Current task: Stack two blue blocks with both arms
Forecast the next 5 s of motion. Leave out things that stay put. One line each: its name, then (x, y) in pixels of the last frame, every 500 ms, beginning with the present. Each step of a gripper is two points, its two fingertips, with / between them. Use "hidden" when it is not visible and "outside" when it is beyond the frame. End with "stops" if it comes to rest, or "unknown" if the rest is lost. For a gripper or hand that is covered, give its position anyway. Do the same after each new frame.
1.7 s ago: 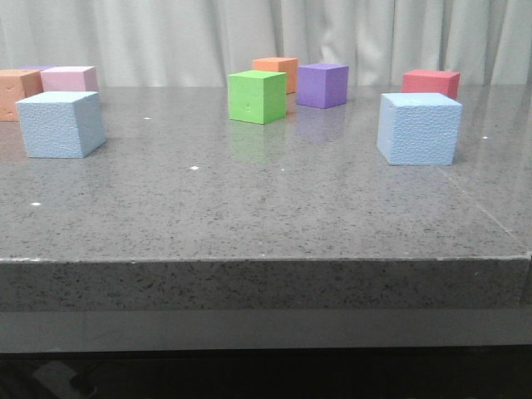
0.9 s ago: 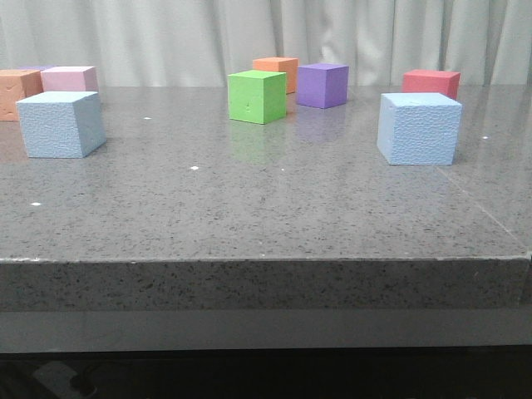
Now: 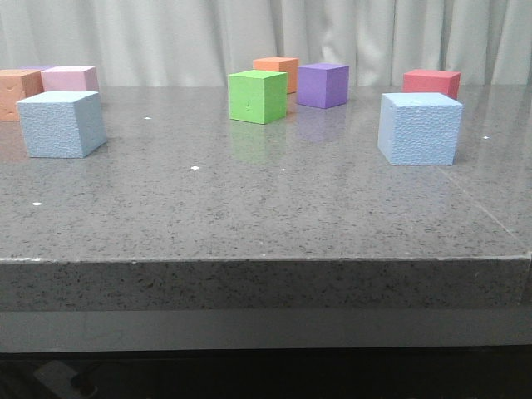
robot's right gripper: outside outside outside outside outside outside (470, 10)/outside (422, 24)/(487, 28) (384, 69)/(444, 72) (379, 118)/(436, 120) (377, 126)/(433, 128)

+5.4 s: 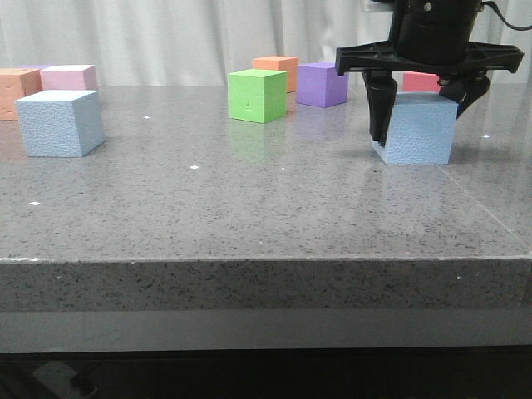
light blue foam block: (415, 129) (391, 121) (297, 89) (271, 113) (269, 121) (269, 125) stops
robot's right gripper: (381, 126)/(429, 128) (353, 115)/(402, 119) (264, 85)/(315, 90) (245, 118)/(293, 120) (241, 114)/(289, 117) (237, 107)/(289, 110) (221, 16)/(276, 23) outside outside outside outside

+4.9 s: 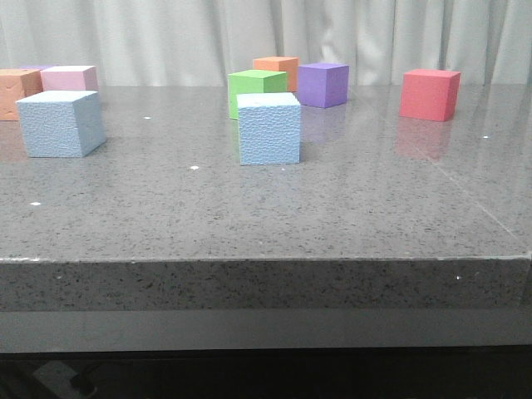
light blue foam block: (61, 124) (61, 124) (61, 124) (61, 124) (61, 124) (61, 124) (61, 124) (59, 124) (84, 116) (154, 94) (224, 72)
robot's left gripper: outside outside outside outside (12, 48)/(67, 52) (29, 77)/(82, 81) (28, 89)/(81, 93) (38, 122)/(90, 124) (35, 118)/(75, 121) (166, 26)/(190, 31) (269, 14)/(277, 33)

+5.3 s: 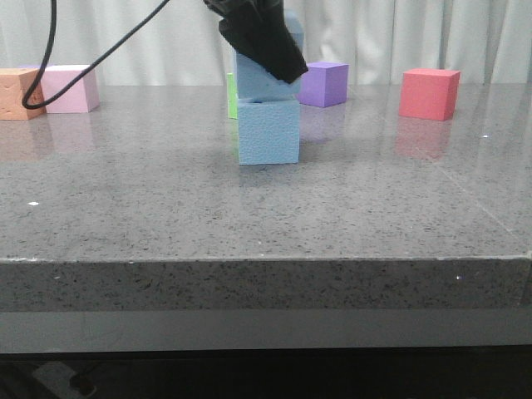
light blue foam block: (268, 58) (267, 60) (267, 62) (266, 62) (271, 66) (275, 69) stops
robot's left gripper: (273, 47)/(280, 68) (274, 49)/(279, 71) (273, 51)/(277, 76) (273, 29)/(277, 55) outside outside outside outside outside outside outside

